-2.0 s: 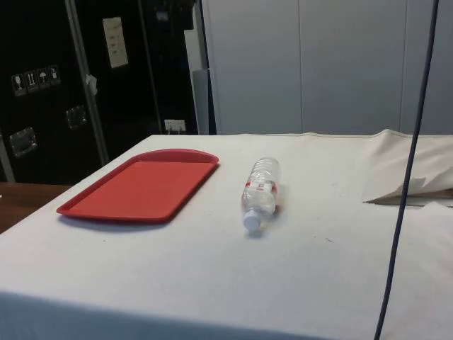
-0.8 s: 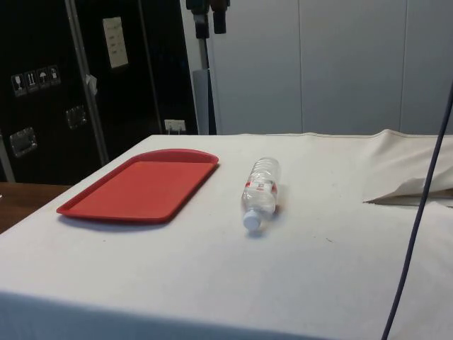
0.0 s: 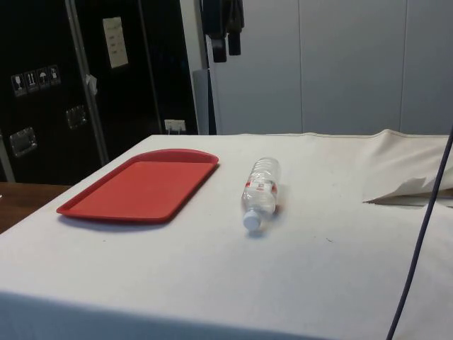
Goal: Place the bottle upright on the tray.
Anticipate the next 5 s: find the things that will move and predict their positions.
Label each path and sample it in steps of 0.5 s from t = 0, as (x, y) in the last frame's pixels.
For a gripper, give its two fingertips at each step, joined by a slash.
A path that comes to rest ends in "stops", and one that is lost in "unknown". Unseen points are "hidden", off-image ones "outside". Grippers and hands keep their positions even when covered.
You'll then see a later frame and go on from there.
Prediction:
black two-finger gripper: (220, 61)/(235, 55) (229, 75)/(243, 67) (236, 91)/(248, 81) (236, 108)/(248, 96) (241, 125)/(251, 111) (245, 141)/(254, 125) (248, 155)/(257, 138) (251, 169)/(259, 151) (255, 173)/(262, 155) (256, 172)/(262, 154) (257, 170)/(261, 152)

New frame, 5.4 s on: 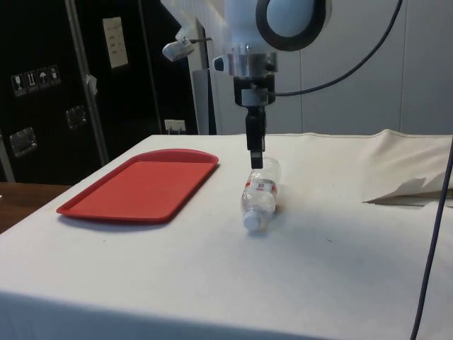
black two-finger gripper: (257, 168)/(260, 151) (259, 168)/(258, 151) (261, 168)/(255, 152) (264, 168)/(254, 153) (268, 171)/(254, 156) (269, 172)/(252, 157) (267, 172)/(247, 158) (269, 172)/(244, 159) (270, 172)/(243, 160) (272, 171)/(240, 161) (273, 170)/(238, 161)

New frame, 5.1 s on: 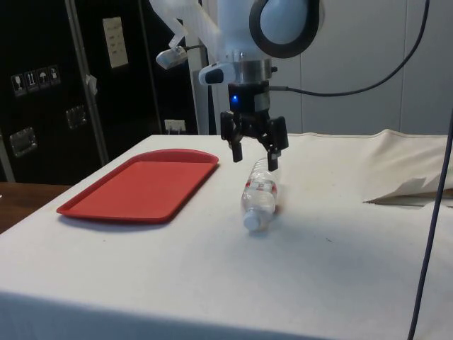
black two-finger gripper: (273, 170)/(238, 161) (275, 170)/(237, 163) (277, 170)/(236, 164) (278, 170)/(235, 165) (279, 169)/(234, 166) (279, 168)/(233, 167) (280, 167)/(233, 167) (280, 167)/(233, 168) (280, 167)/(234, 169) (280, 169)/(233, 170) (280, 172)/(232, 173)

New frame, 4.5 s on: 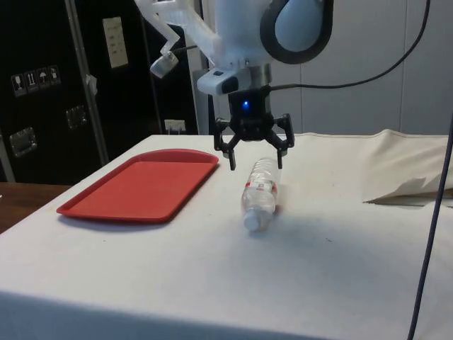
black two-finger gripper: (280, 169)/(233, 170) (280, 172)/(232, 173) (278, 176)/(230, 176) (278, 178)/(230, 180) (278, 181)/(230, 182) (279, 183)/(231, 184) (279, 185)/(232, 184) (278, 186)/(232, 183) (279, 186)/(233, 186) stops

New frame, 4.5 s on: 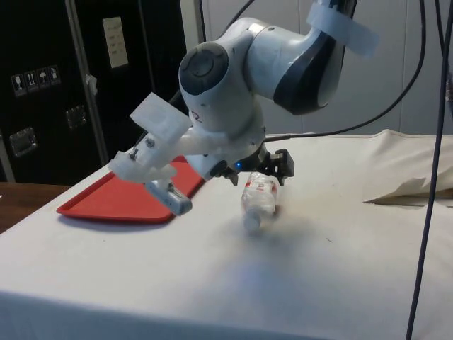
black two-finger gripper: (282, 185)/(235, 185) (281, 188)/(235, 188) (281, 191)/(235, 190) (281, 193)/(235, 192) (282, 194)/(236, 193) (281, 196)/(235, 194) (282, 197)/(236, 195) (284, 200)/(238, 198) (285, 200)/(239, 199) (285, 200)/(239, 199) (277, 202)/(247, 200)

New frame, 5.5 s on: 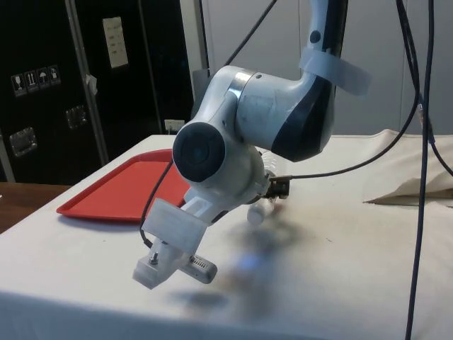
clear plastic water bottle: (265, 184) (263, 179) (259, 166) (256, 157) (252, 146) (247, 138) (240, 133) (235, 131) (231, 131) (229, 132) (226, 132)
black two-finger gripper: (274, 200)/(251, 198) (272, 194)/(249, 192) (268, 181)/(245, 179) (265, 172)/(241, 170) (261, 160)/(238, 158) (256, 152)/(233, 150) (250, 145)/(227, 143) (246, 143)/(222, 140) (243, 142)/(219, 140) (239, 142)/(217, 140) (236, 142)/(214, 138)

